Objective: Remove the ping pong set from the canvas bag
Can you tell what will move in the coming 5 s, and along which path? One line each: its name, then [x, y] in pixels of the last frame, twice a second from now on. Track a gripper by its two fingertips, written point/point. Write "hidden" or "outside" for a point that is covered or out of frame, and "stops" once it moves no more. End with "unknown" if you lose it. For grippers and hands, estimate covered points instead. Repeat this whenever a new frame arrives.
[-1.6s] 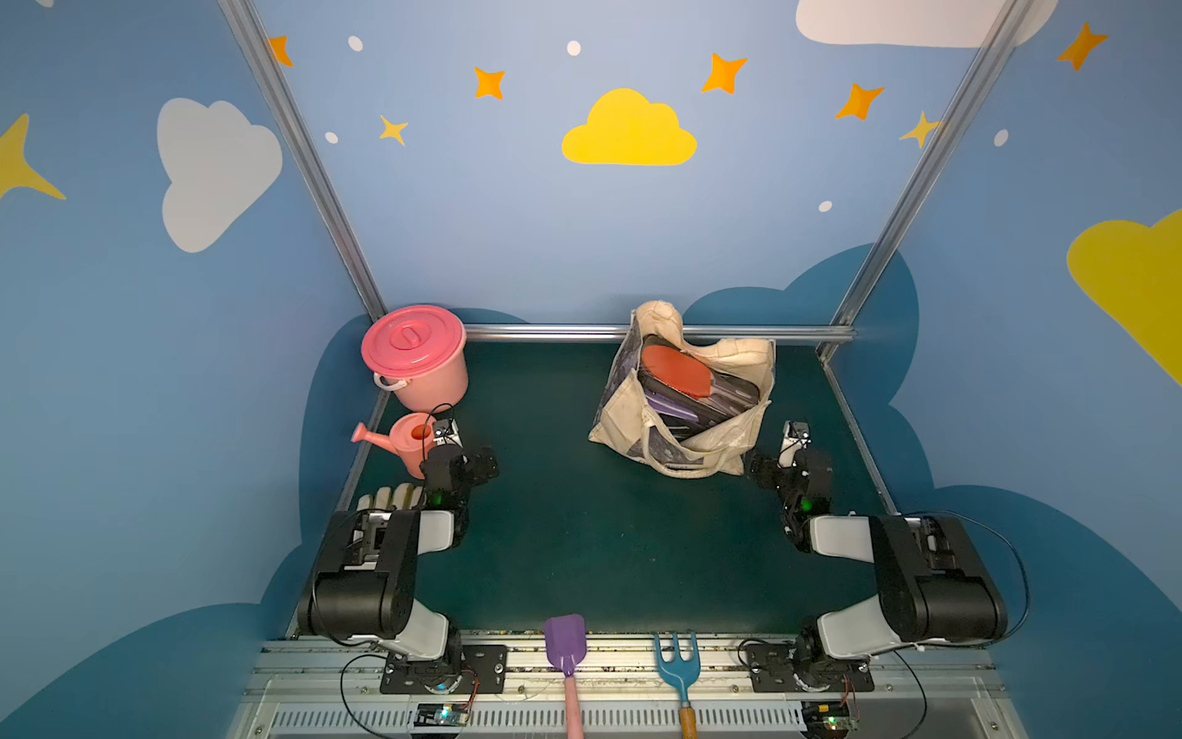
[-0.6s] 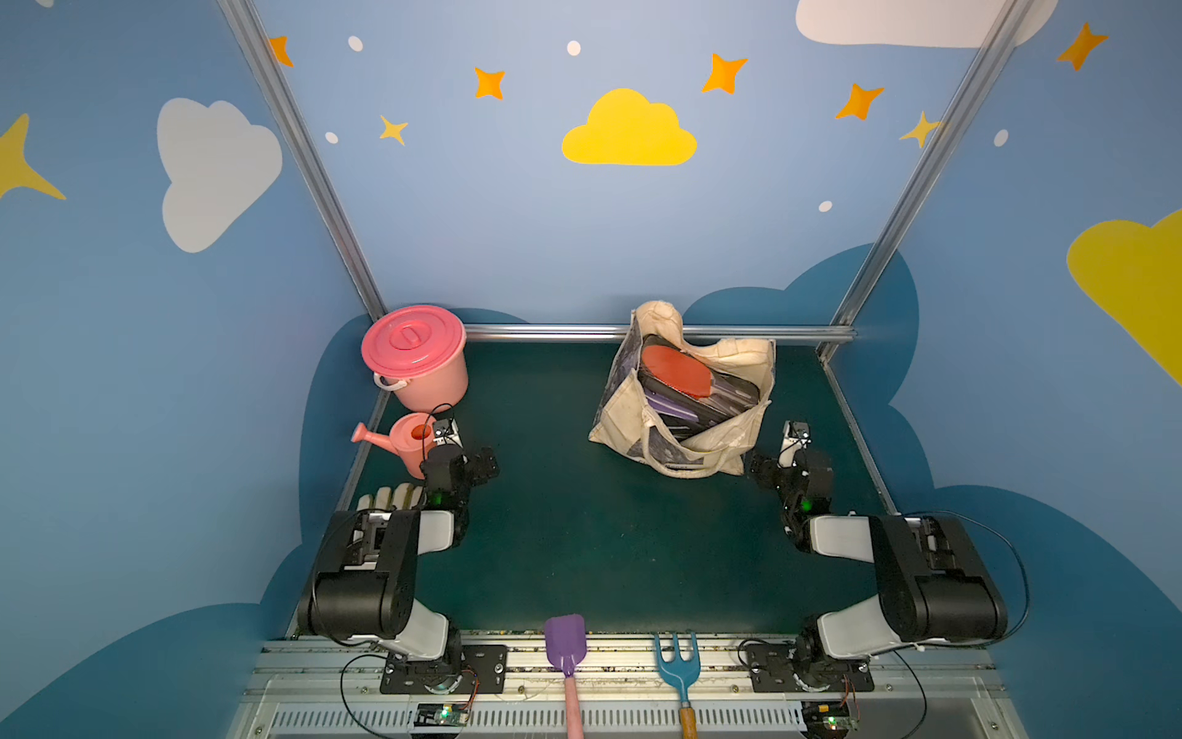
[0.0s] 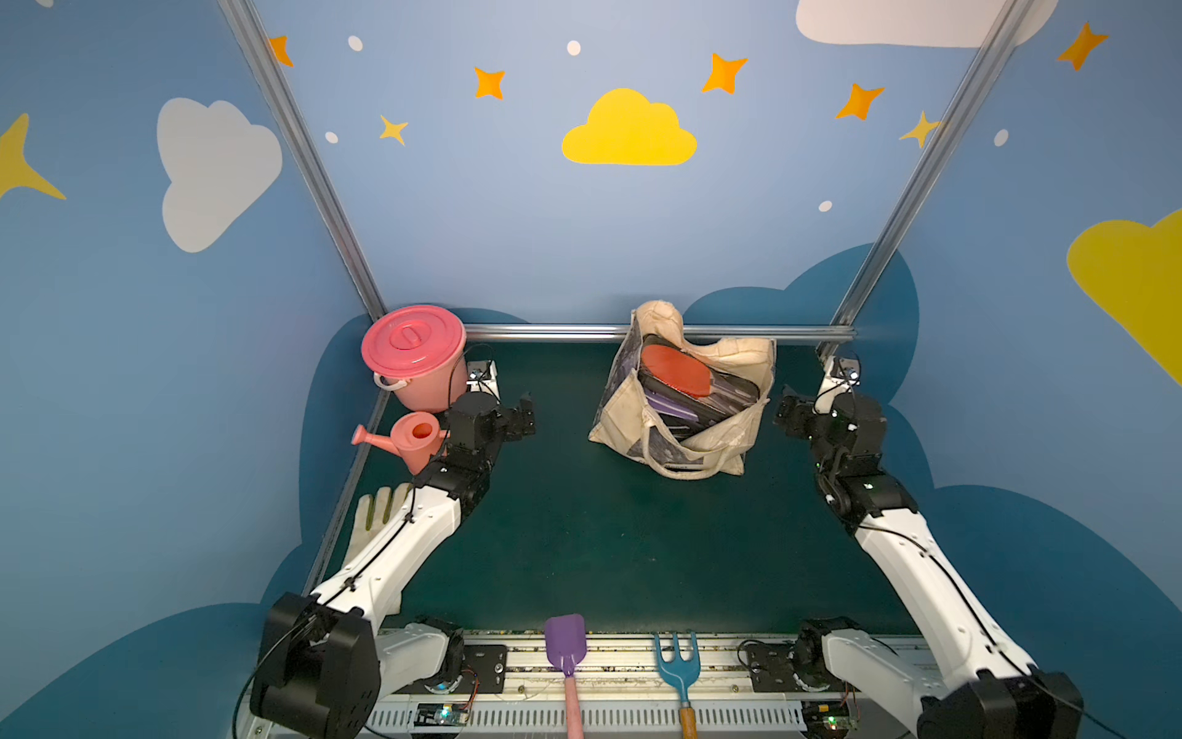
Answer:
beige canvas bag: [682, 395] [682, 395] [682, 395] [683, 401] [675, 412] [662, 425] stops
clear case with red paddle: [698, 381] [698, 381] [698, 381] [697, 381] [685, 391] [669, 409] stops
purple paddle case: [689, 401] [689, 401] [689, 401] [689, 399] [679, 408] [664, 429] stops
robot's left gripper: [482, 394]/[531, 397] [564, 342]/[610, 357] [617, 353]/[658, 368] [627, 364]/[640, 369] [602, 388]/[603, 389] [537, 363]/[585, 378] [575, 353]/[616, 370] [582, 324]/[625, 341] [594, 350]/[611, 356] [603, 354]/[603, 354] [607, 358]/[607, 358]
robot's right gripper: [786, 387]/[835, 395] [755, 370]/[801, 372] [742, 383]/[782, 384] [762, 388]/[763, 388] [762, 389]/[763, 389] [732, 419]/[733, 419] [732, 423]/[733, 423] [731, 423]/[732, 423] [726, 419]/[727, 418] [725, 418]/[726, 418] [710, 421]/[749, 405]

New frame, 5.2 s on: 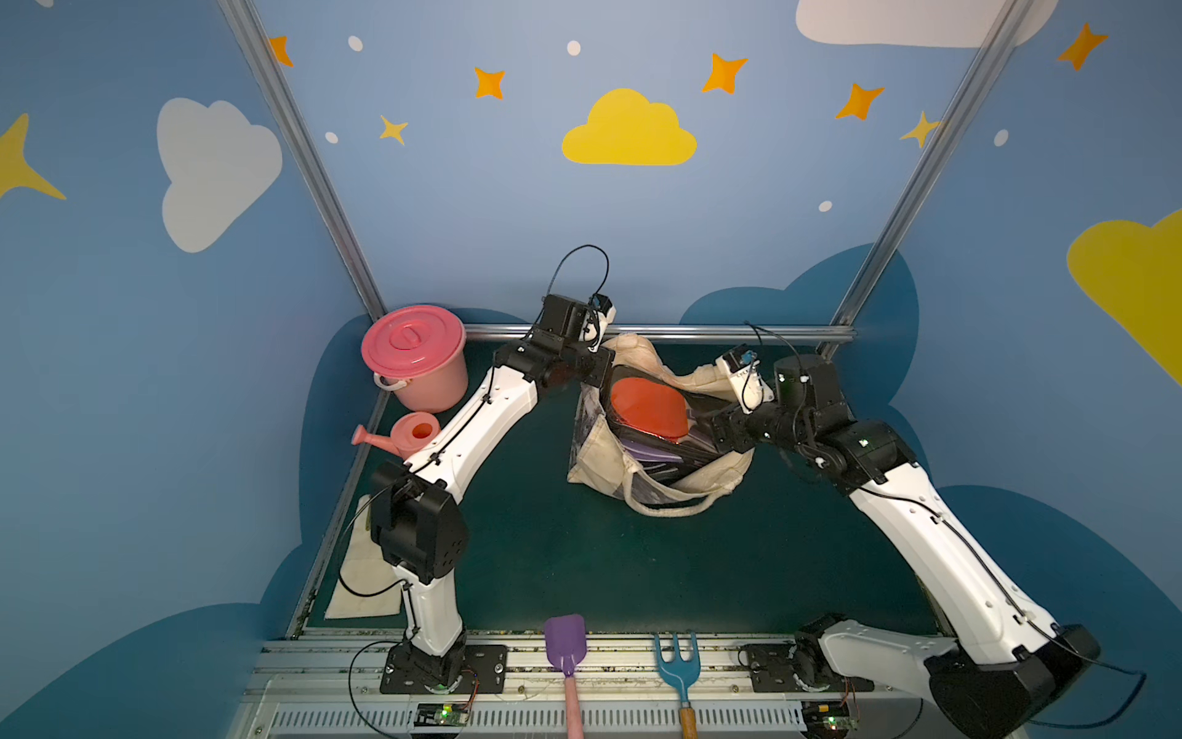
clear case with red paddle: [669, 414] [674, 423] [663, 427] [665, 427] [668, 425] [670, 434] [671, 439] stops
robot's left gripper: [609, 357]/[610, 357] [621, 340]/[622, 340] [608, 364]/[609, 364] [612, 366]/[612, 366] [616, 374]/[617, 375] [618, 379]/[619, 379] [617, 380]/[618, 380] [618, 380]/[618, 380] [625, 379]/[625, 379] [624, 381]/[624, 381] [614, 368]/[614, 369]
robot's right gripper: [697, 419]/[734, 397] [647, 441]/[673, 412] [659, 411]/[687, 390] [642, 406]/[664, 385] [641, 404]/[653, 384] [645, 409]/[648, 399] [656, 416]/[656, 416] [645, 422]/[653, 401] [621, 423]/[628, 399] [623, 412]/[623, 411] [639, 397]/[639, 397]

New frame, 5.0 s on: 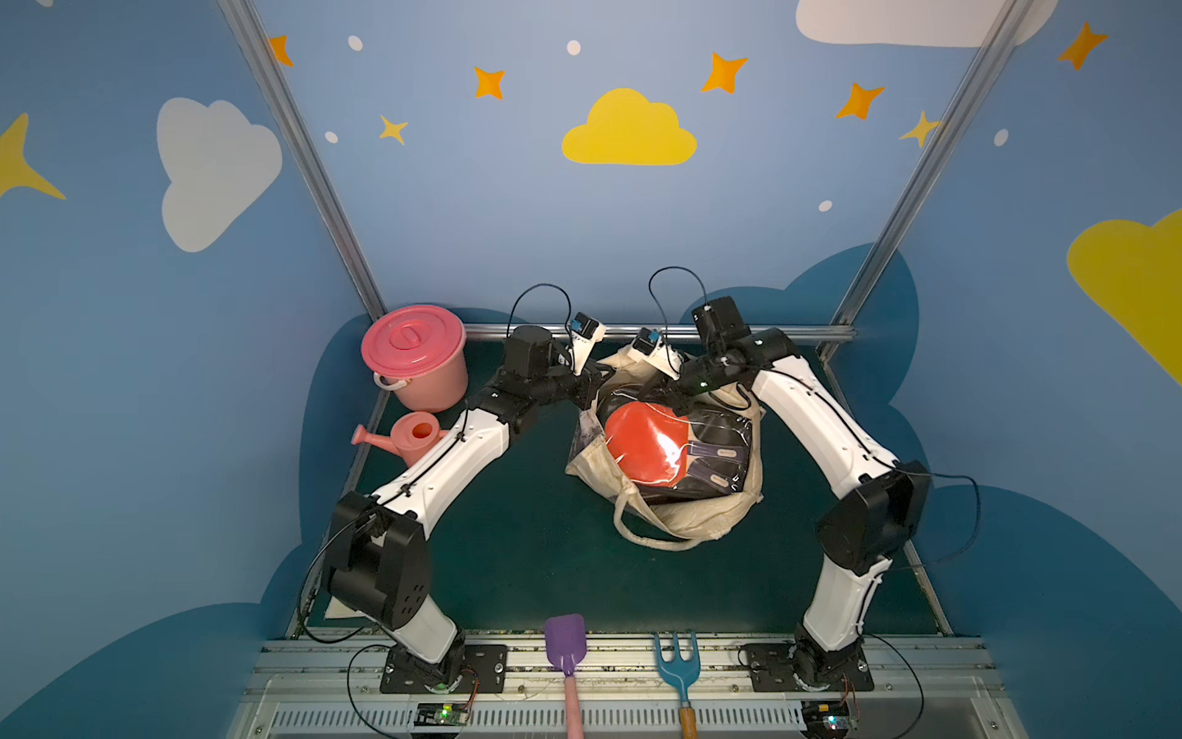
clear case with red paddle: [674, 445] [678, 432] [682, 418] [691, 405] [699, 401] [704, 401] [705, 401] [704, 402] [736, 370] [820, 366] [794, 419]
robot's left gripper: [614, 368]/[614, 369] [623, 362]/[623, 362] [624, 361]/[625, 361] [622, 361]/[622, 361] [627, 365]/[628, 365] [640, 369]/[640, 369] [640, 369]/[640, 369] [639, 369]/[639, 369] [622, 373]/[623, 373] stops
robot's right gripper: [639, 397]/[639, 397] [656, 366]/[657, 366] [662, 360]/[662, 359] [668, 350]/[668, 350] [677, 341]/[677, 341] [692, 355]/[716, 330] [699, 377]/[718, 356] [700, 381]/[701, 379] [733, 351]/[736, 348] [822, 348]/[827, 347] [802, 391]/[806, 391]

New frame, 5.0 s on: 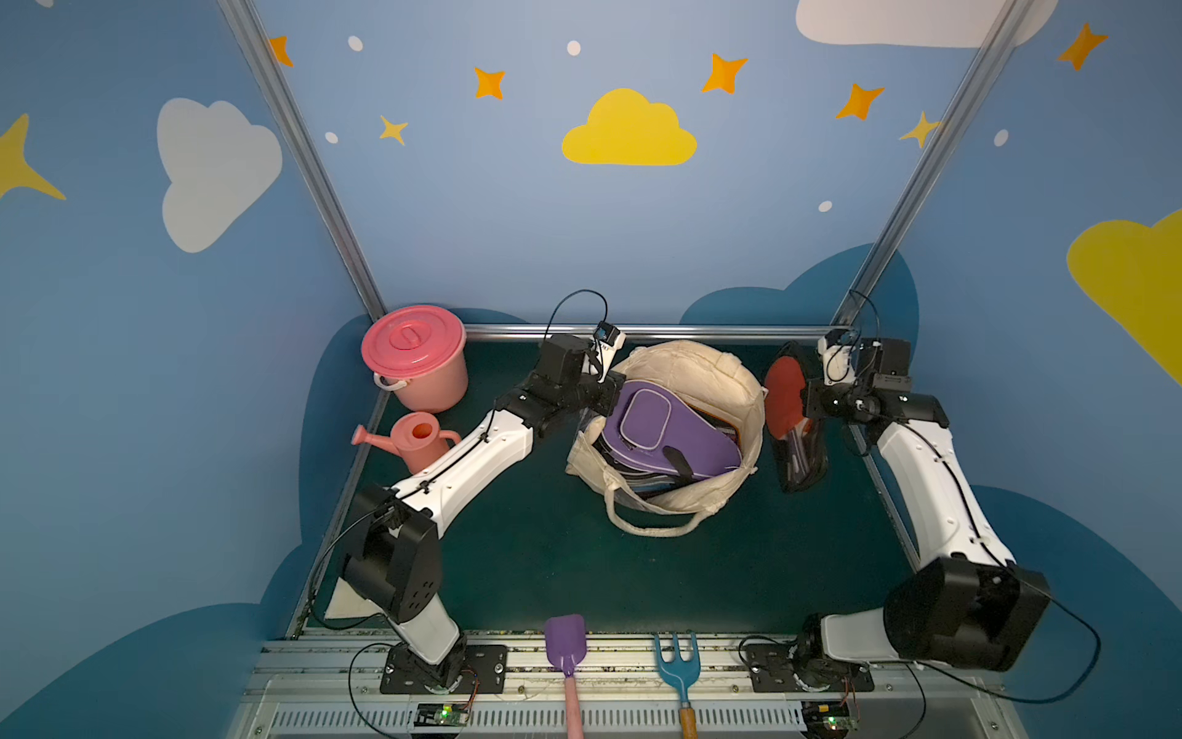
clear case with red paddle: [794, 419] [778, 397] [779, 396] [780, 395] [781, 394] [781, 390] [780, 396] stops
robot's left gripper: [626, 378]/[626, 379] [628, 381]/[628, 382] [629, 383]/[629, 383] [629, 384]/[630, 384] [631, 383]/[632, 383] [633, 383]/[634, 384] [634, 384]/[634, 384] [635, 385]/[635, 386] [635, 385]/[635, 386] [613, 383]/[614, 383] [601, 374]/[601, 375]
robot's right gripper: [802, 391]/[806, 391] [793, 379]/[795, 380] [794, 377]/[795, 378] [796, 379]/[798, 380] [796, 374]/[799, 375] [795, 366]/[798, 367] [803, 395]/[805, 396] [803, 392]/[811, 393] [787, 385]/[821, 387] [735, 374]/[773, 364] [703, 408]/[738, 382]

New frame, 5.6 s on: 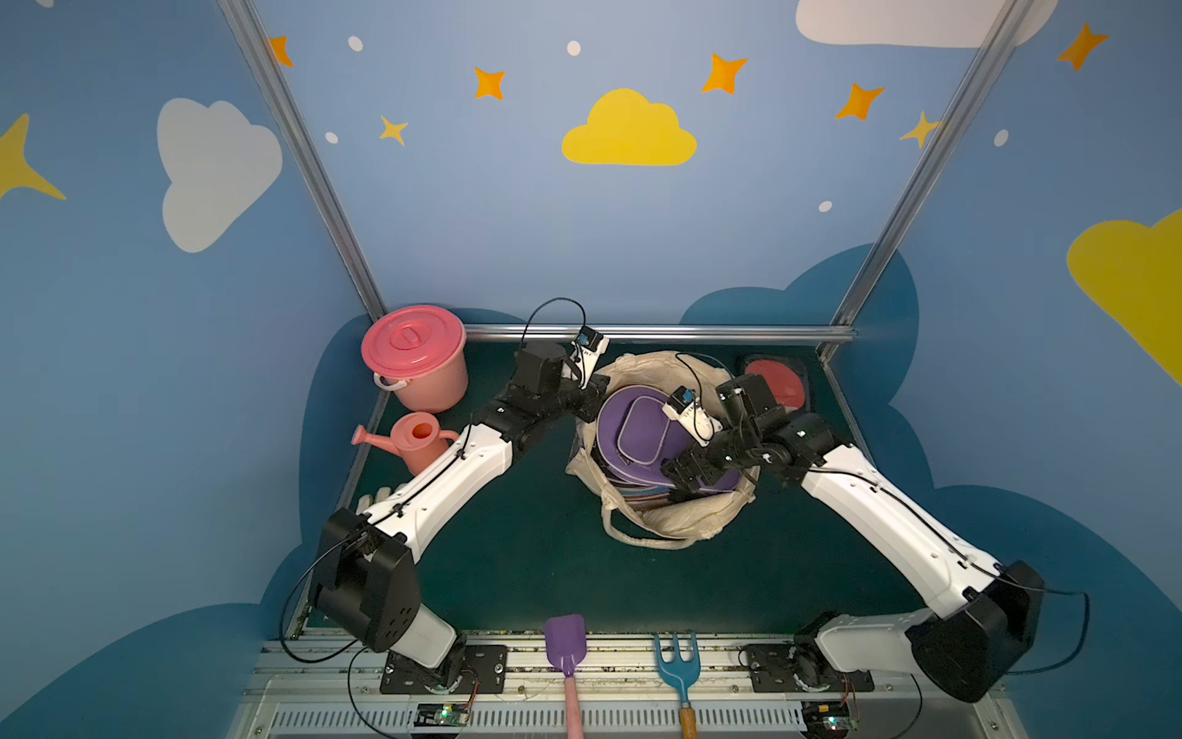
purple paddle case: [667, 442] [667, 443] [667, 440] [670, 440] [674, 437] [678, 430] [687, 417] [698, 406] [700, 408] [700, 409] [710, 409]
robot's left gripper: [609, 379]/[610, 379] [616, 385]/[617, 386] [622, 388]/[622, 389] [630, 395]/[630, 395] [635, 400]/[635, 401] [622, 385]/[622, 386] [614, 374]/[615, 374] [639, 389]/[639, 389] stops
robot's right gripper: [663, 470]/[690, 442] [661, 463]/[686, 441] [659, 431]/[686, 409] [661, 426]/[684, 410] [667, 424]/[672, 419] [676, 414]/[677, 414] [712, 382]/[712, 382] [711, 381]/[712, 380] [715, 390]/[738, 378] [700, 394]/[719, 384] [705, 393]/[705, 393]

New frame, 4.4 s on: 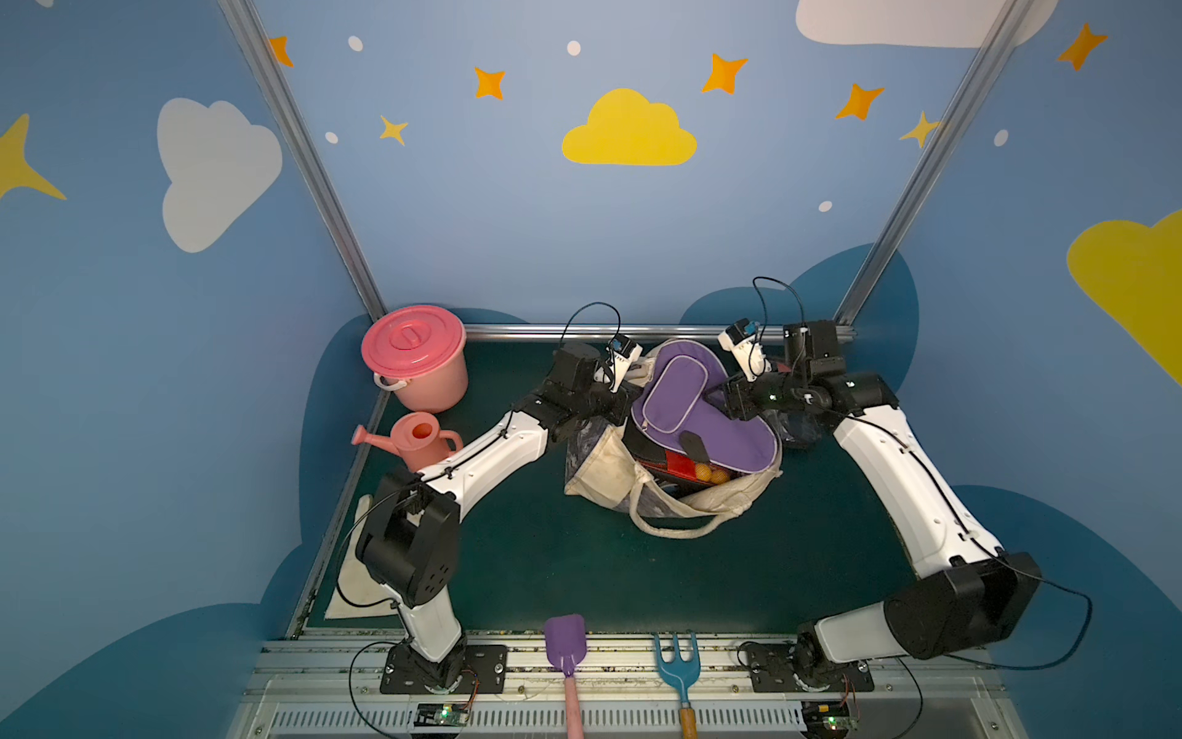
purple paddle case: [700, 408] [700, 412] [750, 396] [846, 434] [807, 499] [797, 501] [792, 505] [800, 513] [808, 521] stops
robot's left gripper: [644, 391]/[644, 391] [642, 391]/[642, 392] [617, 374]/[617, 374] [600, 367]/[600, 368] [599, 369]/[600, 369] [601, 369]/[601, 370] [601, 370]/[602, 370] [601, 371]/[602, 371] [602, 371]/[602, 371] [597, 374]/[598, 374] [586, 369]/[587, 369]
robot's right gripper: [703, 395]/[721, 385] [705, 394]/[705, 394] [736, 382]/[737, 382] [858, 412]/[859, 412] [822, 479]/[824, 479] [812, 486]/[813, 486] [813, 498]/[815, 499] [829, 507]/[831, 507] [837, 506]/[868, 517] [810, 448]/[857, 454] [716, 410]/[755, 391]

